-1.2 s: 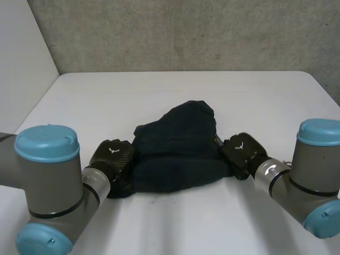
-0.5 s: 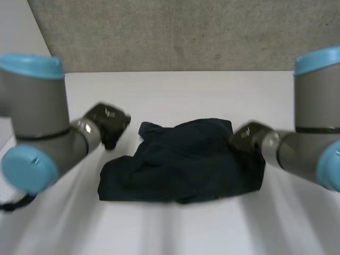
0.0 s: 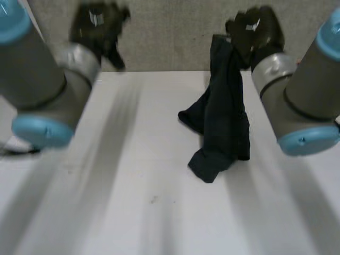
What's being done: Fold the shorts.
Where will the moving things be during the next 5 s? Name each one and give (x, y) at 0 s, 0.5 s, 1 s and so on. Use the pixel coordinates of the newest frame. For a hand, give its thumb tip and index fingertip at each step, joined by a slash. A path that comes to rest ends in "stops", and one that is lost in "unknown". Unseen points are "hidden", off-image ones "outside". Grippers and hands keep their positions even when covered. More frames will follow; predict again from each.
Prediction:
dark shorts: (222, 117) (218, 126) (208, 131) (172, 120) (175, 147) (154, 27) (161, 123) (159, 134) (159, 136) (160, 137) (164, 149)
left five-fingered robot hand: (123, 69)/(128, 13) (163, 127)/(167, 92) (182, 163)/(186, 145) (117, 112)/(123, 97) (116, 123)/(125, 104) outside (113, 149)/(122, 131) (94, 160)/(113, 132) (94, 177)/(110, 149) (95, 194)/(106, 166) (90, 191)/(103, 165)
right five-fingered robot hand: (235, 53)/(228, 35) (223, 53)/(215, 35) (217, 60)/(210, 43) (240, 93)/(234, 80) (222, 134)/(216, 119) outside (212, 149)/(205, 134) (222, 161)/(215, 144) (223, 163)/(216, 145) (223, 165)/(216, 146) (231, 171)/(224, 154)

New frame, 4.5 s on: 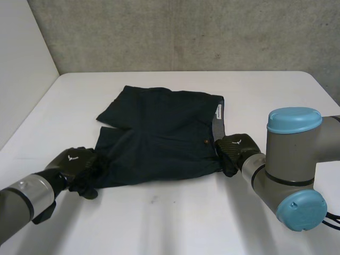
dark shorts: (160, 137) (164, 149) (168, 161) (173, 173) (172, 165) (171, 157) (172, 151) (173, 145) (174, 139) (172, 144) (169, 149)
left five-fingered robot hand: (95, 194)/(106, 166) (90, 191)/(103, 165) (86, 187)/(100, 163) (81, 184)/(97, 162) (97, 161)/(110, 142) (113, 138)/(124, 121) (118, 132)/(128, 113) (116, 137)/(127, 112) (114, 143)/(125, 112) (117, 127)/(128, 88) (120, 112)/(131, 65)
right five-fingered robot hand: (223, 165)/(216, 146) (231, 171)/(224, 154) (239, 177)/(231, 162) (248, 183)/(239, 171) (240, 168)/(232, 154) (232, 152)/(225, 138) (230, 151)/(224, 133) (233, 159)/(228, 136) (235, 167)/(231, 140) (197, 159)/(191, 136) (159, 151)/(151, 132)

